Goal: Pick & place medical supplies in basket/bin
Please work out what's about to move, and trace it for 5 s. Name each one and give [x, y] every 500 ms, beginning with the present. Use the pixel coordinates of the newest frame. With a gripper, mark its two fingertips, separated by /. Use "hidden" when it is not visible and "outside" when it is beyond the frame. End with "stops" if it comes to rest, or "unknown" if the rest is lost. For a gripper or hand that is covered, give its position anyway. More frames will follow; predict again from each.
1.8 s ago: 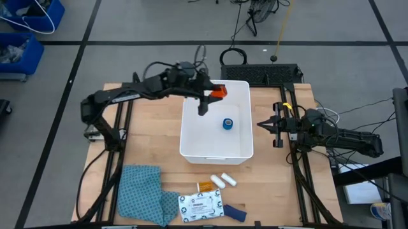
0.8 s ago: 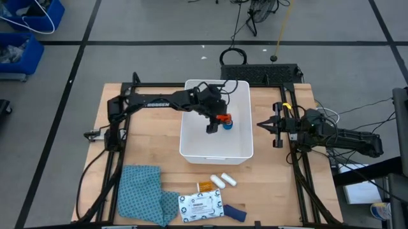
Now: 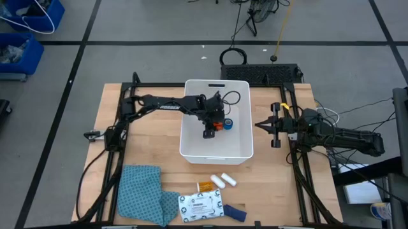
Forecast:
robot's left gripper: [217, 124]/[216, 130] [213, 127]/[213, 134] [214, 127]/[213, 135] [215, 120]/[214, 133] [215, 107]/[215, 122] [204, 101]/[204, 114] [193, 109]/[193, 111] [183, 113]/[183, 113] [174, 114]/[174, 114] [175, 119]/[175, 119] [174, 123]/[174, 123]

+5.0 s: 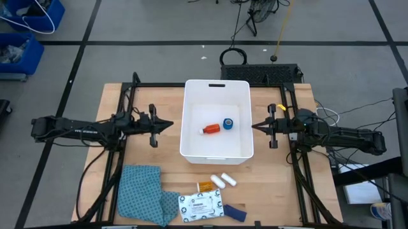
robot's left gripper: [174, 123]/[174, 123] [173, 121]/[173, 121] [173, 118]/[173, 120] stops
robot's right gripper: [252, 126]/[252, 126] [252, 127]/[252, 127] [257, 139]/[257, 139] [248, 158]/[248, 158] [245, 191]/[245, 191] [235, 204]/[235, 204] [227, 209]/[227, 209] [231, 214]/[232, 205] [234, 219]/[235, 207] [235, 221]/[235, 209] [235, 215]/[235, 213]

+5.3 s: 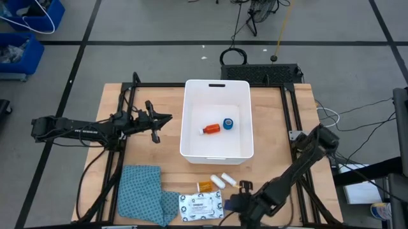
navy bandage roll: [234, 207] [234, 197] [241, 193] [253, 174] [262, 149] [263, 138] [255, 129] [240, 118] [232, 121] [225, 124] [219, 128]
robot's right gripper: [236, 210]/[236, 206] [238, 200]/[237, 196] [243, 196]/[243, 193] [256, 178]/[255, 175] [262, 151]/[262, 148] [263, 142]/[263, 138] [256, 132]/[257, 129] [237, 117]/[238, 114] [225, 115]/[224, 112] [221, 124]/[220, 122] [222, 127]/[221, 125]

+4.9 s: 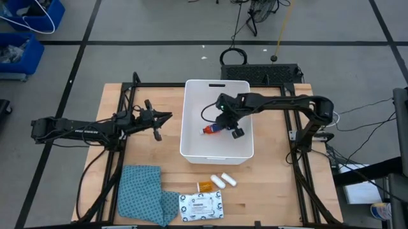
navy bandage roll: [219, 127] [220, 133] [220, 139] [220, 141] [220, 139] stops
robot's right gripper: [222, 127]/[221, 125] [222, 134]/[221, 132] [221, 140]/[220, 138] [225, 142]/[223, 140] [223, 139]/[220, 133] [218, 130]/[215, 123] [217, 123]/[217, 123] [222, 116]/[222, 116] [237, 119]/[237, 118] [250, 120]/[250, 120] [252, 125]/[252, 125]

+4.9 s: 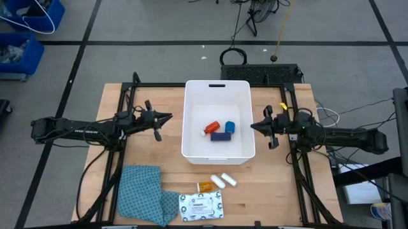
robot's left gripper: [172, 114]/[173, 116] [172, 114]/[173, 115] [172, 113]/[173, 115] [175, 141]/[174, 143] [166, 148]/[166, 150] [181, 174]/[181, 177] [188, 191]/[187, 198] [185, 200]/[180, 211] [185, 199]/[178, 209] [189, 196]/[182, 206] [185, 202]/[185, 202]

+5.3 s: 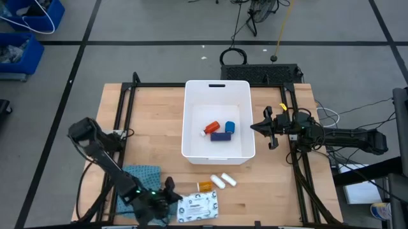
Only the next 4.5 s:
white printed packet: [198, 207] [183, 185] [171, 163] [159, 140] [149, 120] [146, 117] [146, 115] [161, 112] [198, 110] [216, 103]
robot's left gripper: [183, 199]/[183, 200] [170, 178]/[170, 178] [154, 148]/[154, 148] [139, 118]/[139, 118] [136, 108]/[136, 108] [134, 106]/[134, 106] [129, 100]/[129, 100] [144, 101]/[144, 101] [193, 91]/[193, 91] [217, 86]/[217, 86]

